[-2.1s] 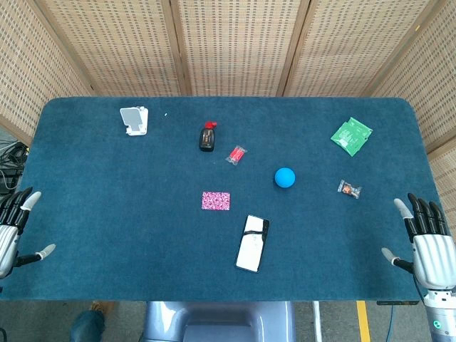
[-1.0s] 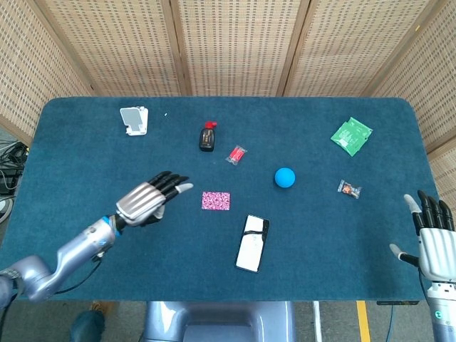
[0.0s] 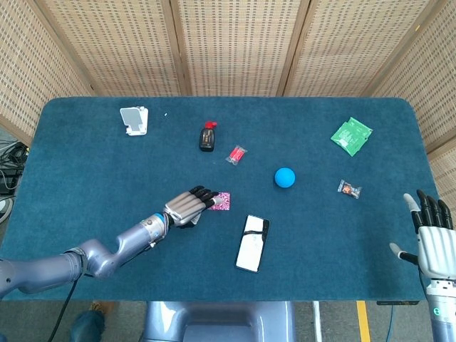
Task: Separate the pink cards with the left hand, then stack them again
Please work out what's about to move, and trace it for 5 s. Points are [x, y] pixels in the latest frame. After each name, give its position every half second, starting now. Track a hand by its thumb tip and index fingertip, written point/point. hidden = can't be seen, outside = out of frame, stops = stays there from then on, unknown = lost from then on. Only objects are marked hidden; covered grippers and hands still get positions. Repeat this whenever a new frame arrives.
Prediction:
pink patterned card: [216, 201] [214, 199] [198, 190] [177, 181] [171, 178] stops
pink patterned card: [216, 201] [214, 200] [213, 199] [212, 199] [212, 199] [212, 198] [194, 201] [176, 202] [172, 202] stops
left robot hand: [200, 214]/[224, 200] [197, 216]/[218, 201] [183, 209]/[203, 194] [173, 200]/[194, 184] [182, 205]/[204, 189] [193, 217]/[214, 203] [175, 221]/[197, 207] [162, 216]/[183, 193] [177, 209]/[194, 174] [206, 214]/[219, 187] [209, 211]/[220, 186]

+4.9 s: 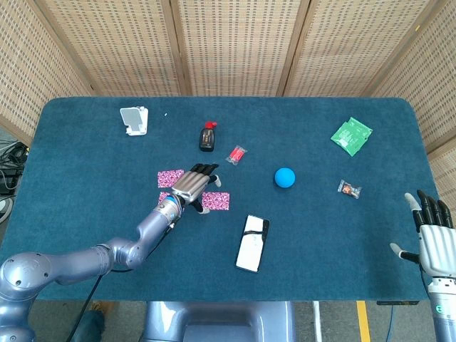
pink patterned card: [216, 201] [216, 201] [216, 201] [215, 201] [204, 195] [180, 179] [167, 174] [170, 178] stops
left robot hand: [209, 211]/[219, 186] [211, 211]/[220, 188] [212, 212]/[221, 190] [212, 212]/[219, 191] [202, 205]/[207, 186] [178, 190]/[182, 170] [165, 185]/[169, 165] [166, 188]/[171, 169] [168, 187]/[174, 163] [172, 185]/[180, 155] [167, 210]/[178, 185]

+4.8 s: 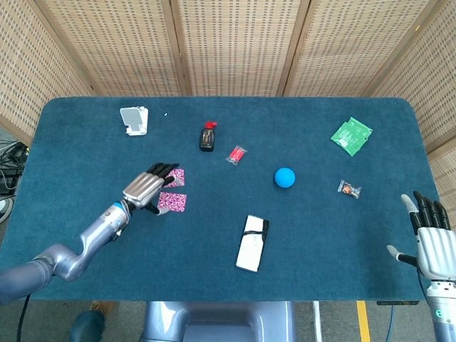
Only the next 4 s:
pink patterned card: [172, 202] [172, 202] [172, 202] [172, 202] [171, 202] [170, 199] [165, 181] [166, 177] [169, 177]
left robot hand: [169, 209]/[181, 184] [164, 212]/[175, 187] [166, 213]/[176, 189] [167, 213]/[177, 192] [167, 213]/[176, 192] [166, 209]/[175, 190] [162, 191]/[167, 171] [164, 187]/[168, 168] [166, 186]/[170, 160]

